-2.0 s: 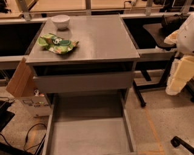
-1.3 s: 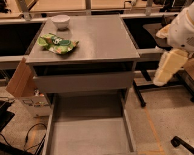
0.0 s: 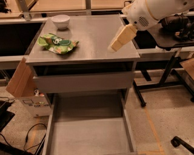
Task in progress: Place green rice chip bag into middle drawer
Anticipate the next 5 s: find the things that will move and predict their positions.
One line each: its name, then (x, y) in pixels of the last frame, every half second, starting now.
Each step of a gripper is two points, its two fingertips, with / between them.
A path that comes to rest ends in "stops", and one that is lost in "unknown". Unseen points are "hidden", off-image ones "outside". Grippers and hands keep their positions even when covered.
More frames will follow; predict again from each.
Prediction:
green rice chip bag: (58, 44) (58, 44) (58, 44) (58, 44) (58, 44) (56, 44) (52, 42) (52, 41) (51, 41) (51, 37) (50, 30)
robot gripper: (111, 50)/(122, 11) (89, 46)/(104, 13) (68, 42)/(85, 14) (59, 44)/(76, 18) (50, 45)/(67, 23) (43, 46)/(58, 28) (39, 45)/(49, 33) (40, 43)/(45, 37) (40, 42)/(45, 36) (40, 39)/(44, 33) (39, 31)/(43, 24)

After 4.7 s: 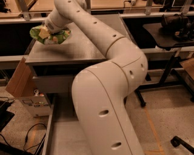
green rice chip bag: (50, 35) (50, 28) (56, 38) (65, 57) (74, 76) (81, 97) (89, 117) (95, 130) (98, 128) (99, 126) (98, 130)
robot gripper: (39, 36)/(43, 30) (39, 28)/(42, 21) (44, 38)/(48, 31) (53, 57)/(58, 49) (62, 76)/(67, 68) (71, 95)/(77, 88) (80, 114)/(87, 107) (87, 126)/(94, 120) (90, 124)/(96, 118) (92, 122)/(98, 117) (90, 124)/(101, 116)

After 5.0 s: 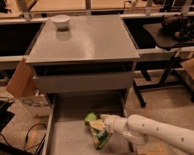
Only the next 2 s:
robot gripper: (90, 124)/(101, 116) (87, 127)/(107, 114) (90, 128)/(113, 109) (97, 128)/(119, 104) (104, 127)/(125, 98)

